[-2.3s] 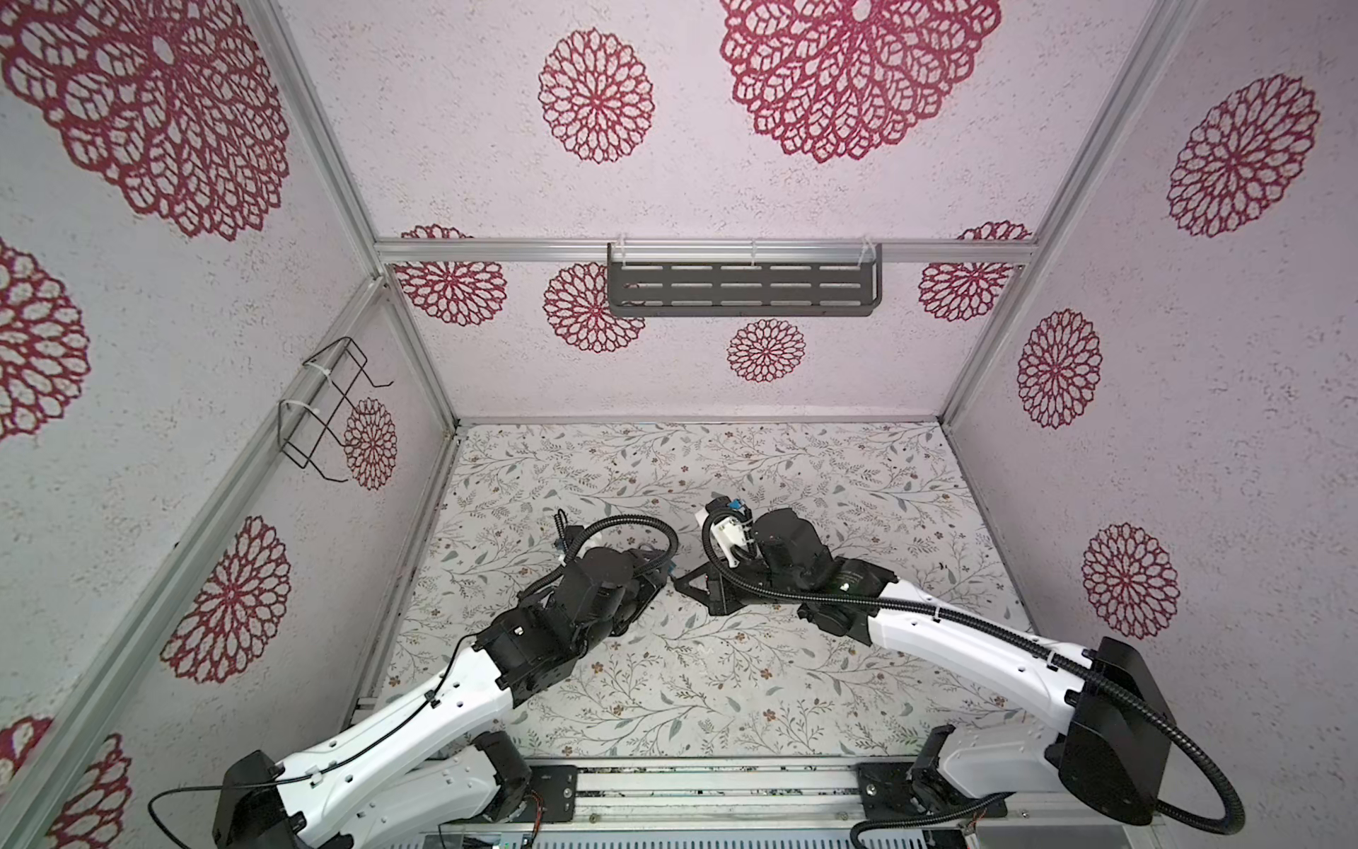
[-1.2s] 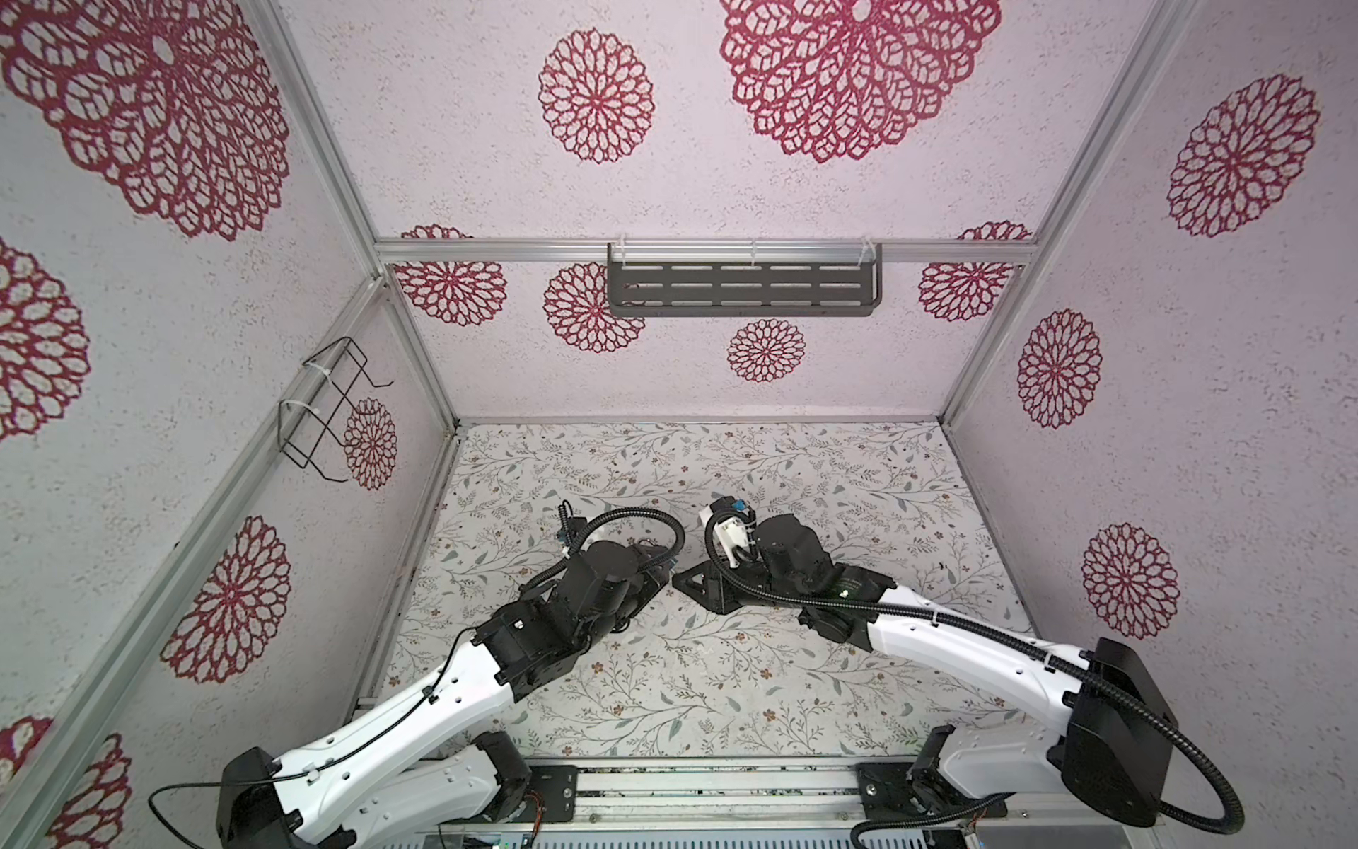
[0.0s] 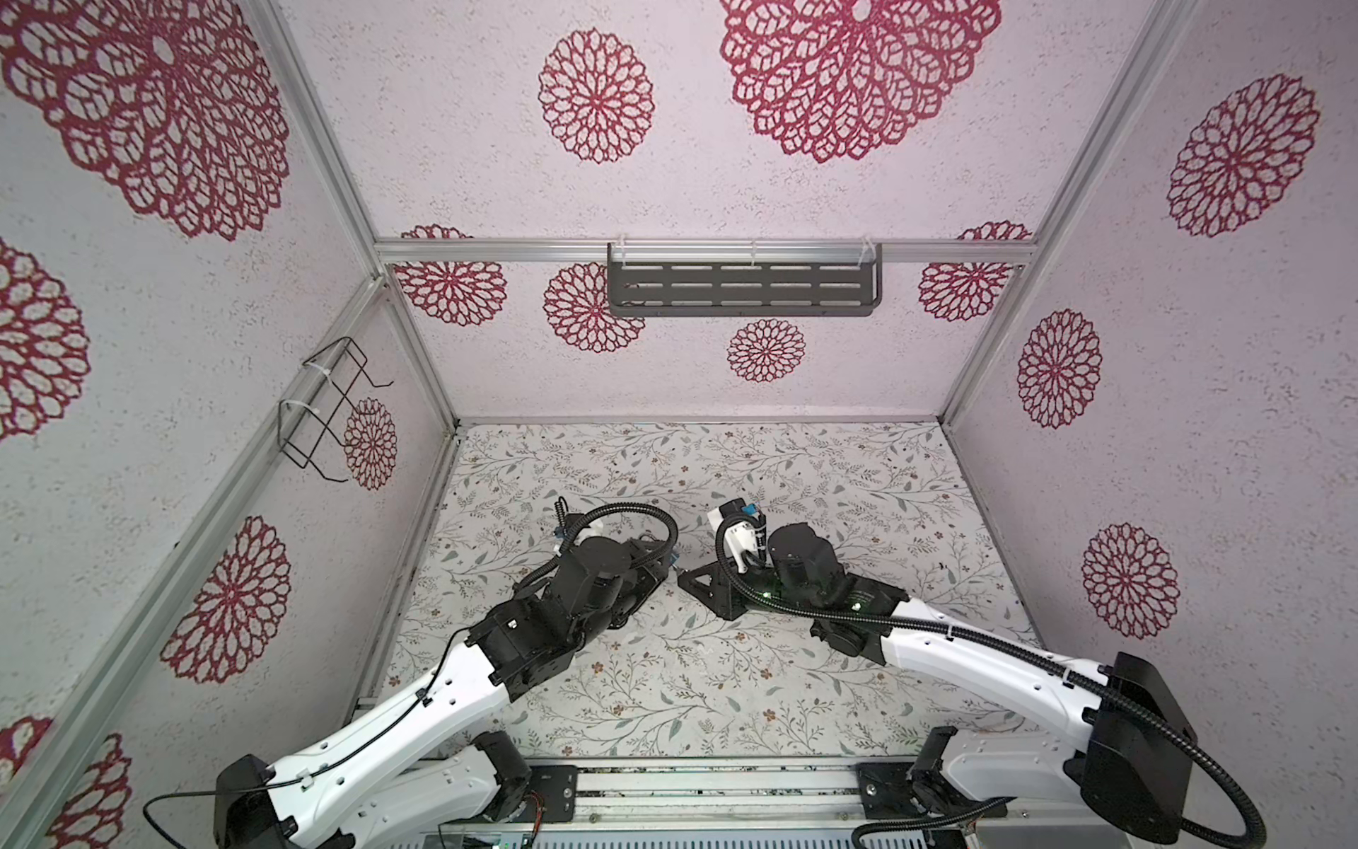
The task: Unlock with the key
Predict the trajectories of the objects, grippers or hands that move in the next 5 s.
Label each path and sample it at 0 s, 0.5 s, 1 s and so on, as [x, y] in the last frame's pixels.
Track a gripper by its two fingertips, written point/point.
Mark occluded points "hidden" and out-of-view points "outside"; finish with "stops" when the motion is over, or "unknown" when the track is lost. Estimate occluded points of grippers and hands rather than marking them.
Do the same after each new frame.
robot's left gripper: [654, 563]/[667, 546] [657, 562]/[671, 546] [658, 563]/[671, 547] [654, 560]/[667, 543] [655, 557]/[668, 541] [659, 556]/[672, 540] [660, 556]/[672, 540] [657, 557]/[676, 530] [668, 550]/[684, 528] [675, 545]/[687, 528] [680, 546]/[692, 530]

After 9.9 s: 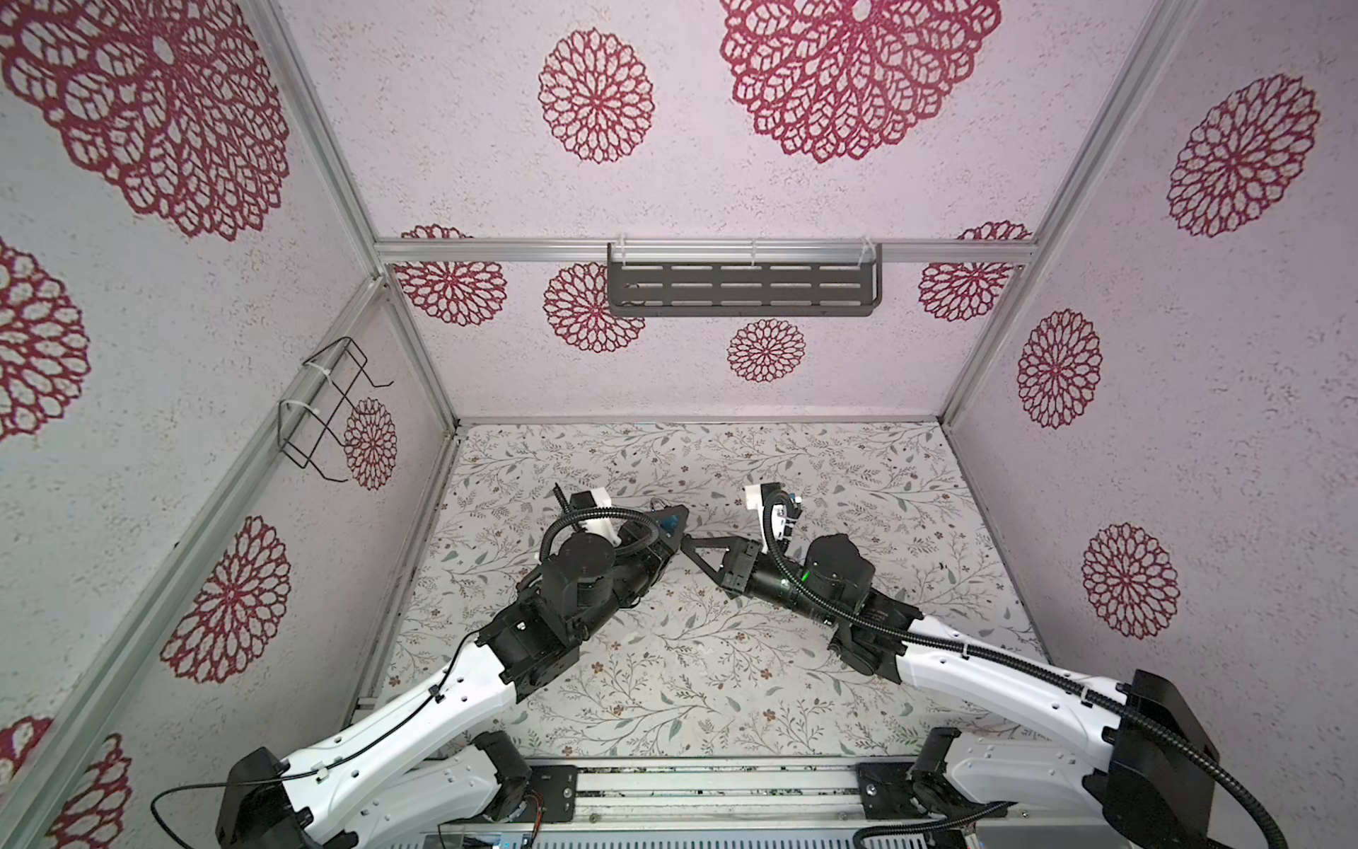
blue padlock: [668, 522] [671, 522] [675, 520] [675, 521] [660, 534] [639, 541] [647, 567] [651, 567] stops
robot's left gripper: [678, 527]/[687, 512] [683, 525]/[691, 510] [686, 521]/[694, 507] [685, 520]/[693, 507] [644, 530]/[657, 517] [631, 545]/[653, 544] [646, 567]/[667, 578] [650, 561]/[671, 573] stops
robot's right gripper: [682, 545]/[683, 546] [687, 544]/[688, 545] [690, 542]/[690, 543] [692, 541]/[692, 543] [694, 552]/[702, 555] [701, 544]/[722, 540] [671, 540]/[703, 527] [652, 534]/[690, 515] [664, 531]/[703, 508] [673, 538]/[712, 513] [687, 553]/[725, 529]

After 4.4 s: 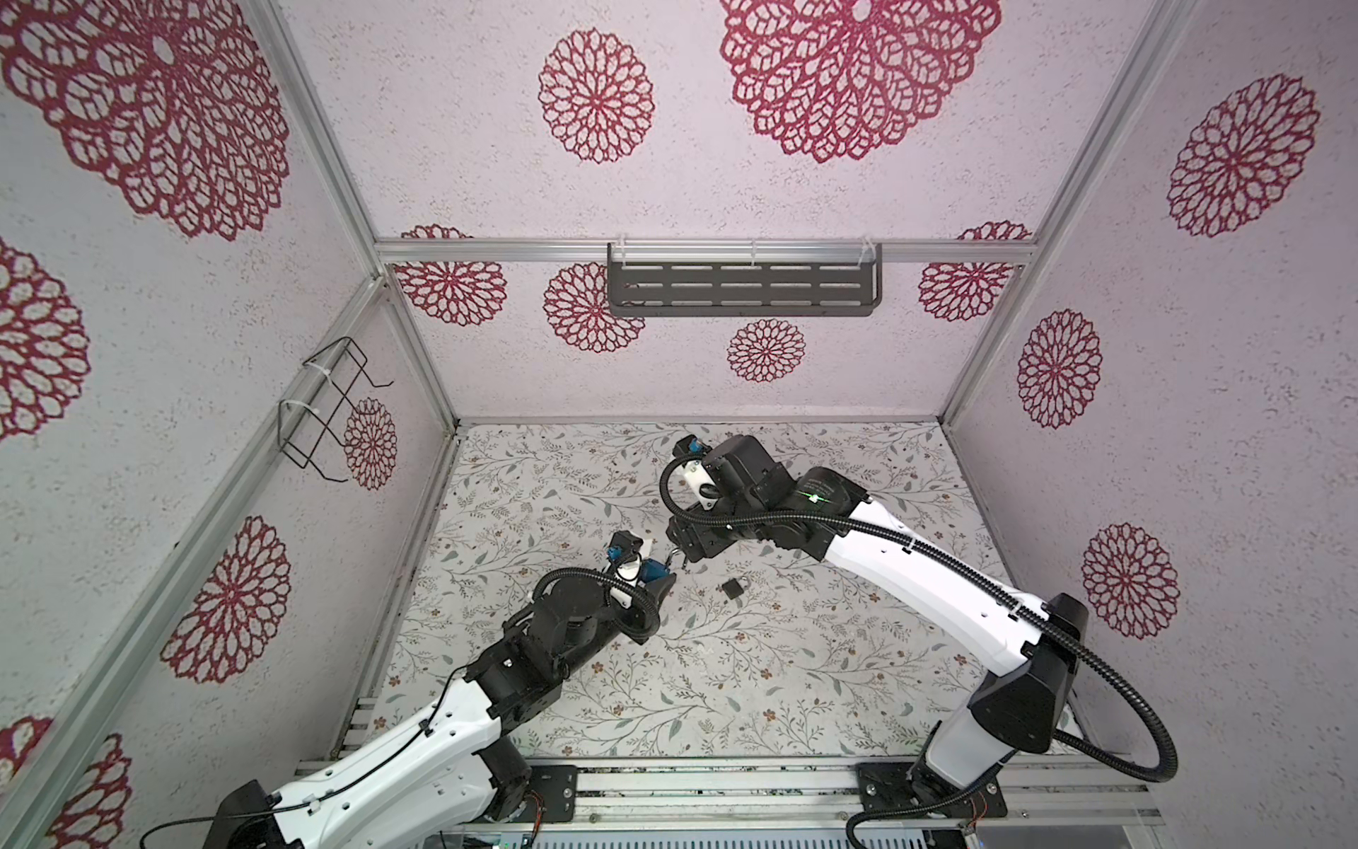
blue padlock: [658, 567] [656, 560] [656, 556] hidden hidden hidden [649, 537] [649, 537] [649, 537] hidden hidden
robot's left gripper: [652, 563]/[673, 576] [651, 555]/[673, 567] [644, 548]/[667, 555] [628, 539]/[650, 538] [637, 533]/[657, 531] [639, 537]/[658, 535] [632, 539]/[664, 536] [599, 521]/[650, 508] [549, 563]/[601, 540] [532, 590]/[581, 560] [528, 595]/[578, 564]
robot's right gripper: [669, 536]/[708, 511] [682, 553]/[719, 528] [728, 556]/[770, 538] [755, 569]/[798, 565] [745, 574]/[787, 571] [740, 578]/[783, 575] [736, 571]/[779, 566] [708, 571]/[753, 557] [665, 580]/[701, 556] [639, 589]/[657, 565] [635, 591]/[646, 570]

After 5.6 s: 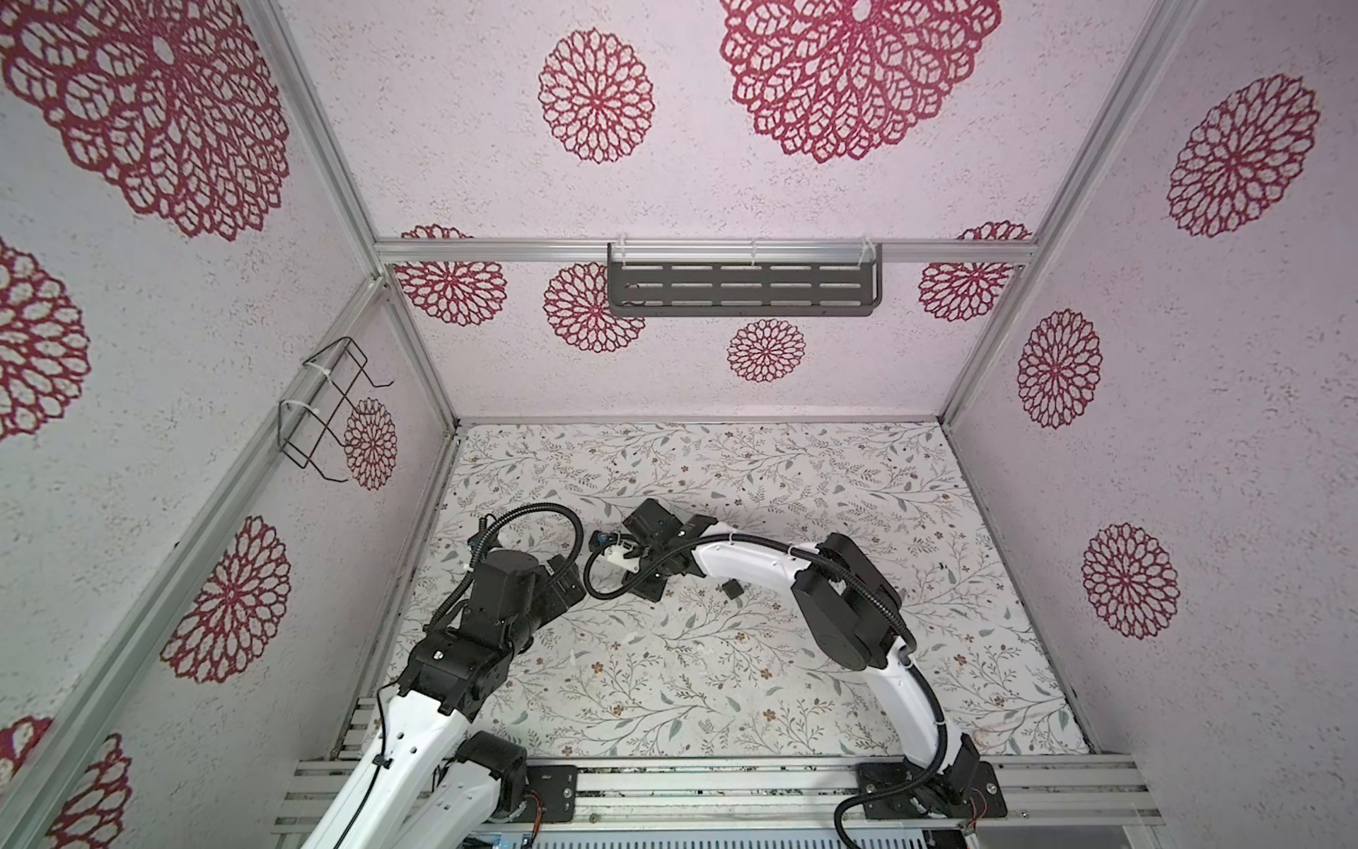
robot's left gripper: [525, 598]/[574, 566] [524, 598]/[573, 566] [526, 598]/[575, 566] [529, 596]/[577, 564] [556, 570]/[598, 549] [648, 571]/[681, 566] [693, 561]/[712, 558] [706, 552]/[717, 550] [713, 548]/[715, 548] [706, 550]/[708, 550] [696, 539]/[698, 540]
robot's right gripper: [626, 590]/[633, 574] [624, 587]/[627, 579] [623, 581]/[624, 579] [641, 579]/[642, 577] [684, 543]/[686, 542] [716, 542]/[718, 541] [716, 534]/[718, 533] [713, 530]/[715, 529] [712, 531]/[714, 530] [709, 537]/[722, 530] [745, 526]/[774, 520]

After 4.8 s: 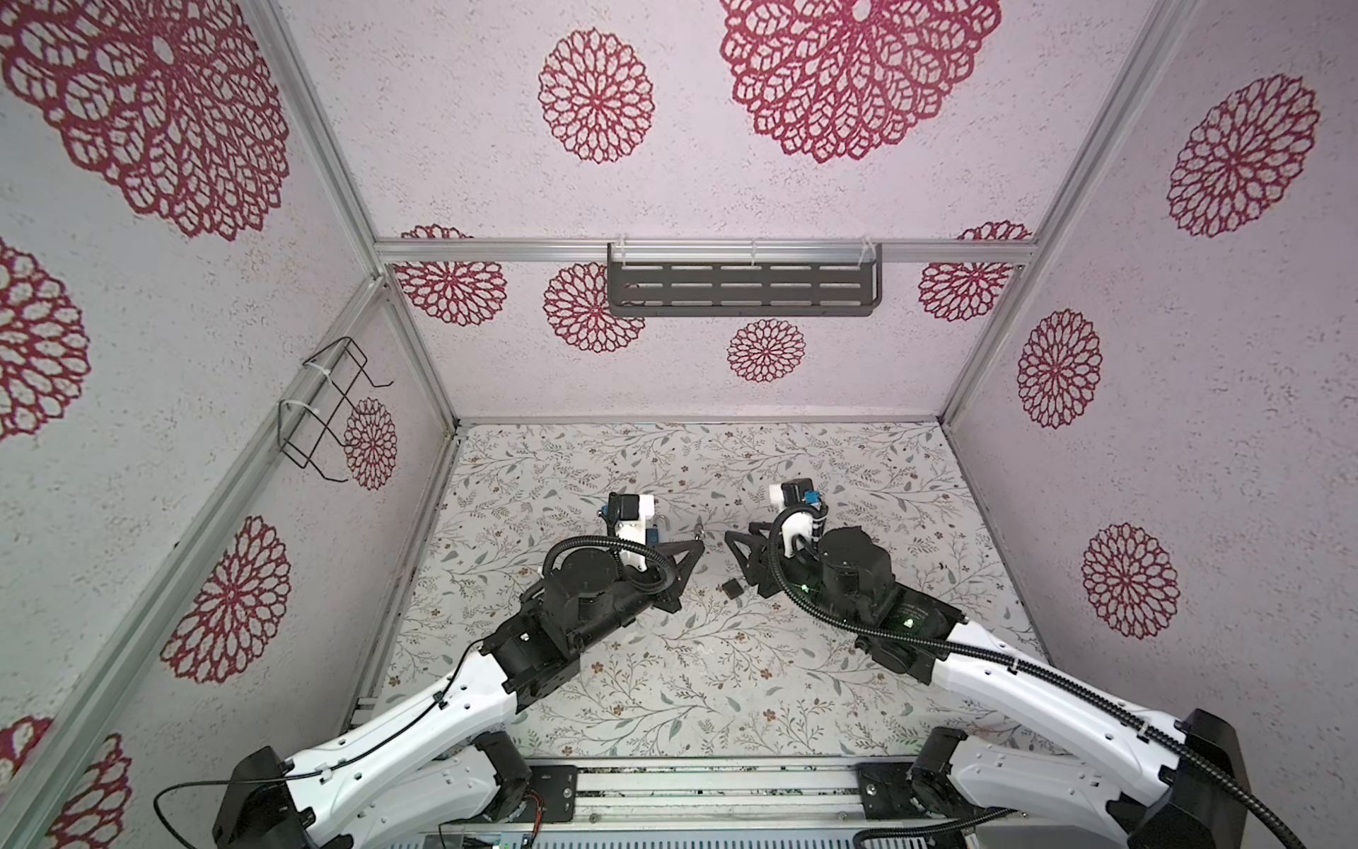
small silver key: [698, 529] hidden hidden [709, 530] [713, 529] [713, 529] [715, 518] [717, 517] [714, 511] stops
robot's left gripper: [698, 544]/[700, 544] [693, 535]/[695, 538] [697, 537]/[699, 540] [704, 538]/[705, 540] [707, 531]/[709, 534] [708, 531]/[709, 534] [703, 519]/[716, 543] [672, 507]/[704, 530] [688, 509]/[697, 504] [700, 510]/[705, 504] [700, 509]/[703, 505]
robot's right gripper: [727, 536]/[750, 527] [756, 538]/[780, 541] [741, 526]/[753, 538] [721, 519]/[731, 531] [717, 527]/[722, 534] [717, 529]/[720, 531] [720, 520]/[722, 521] [726, 519]/[727, 520] [718, 511]/[718, 512] stops

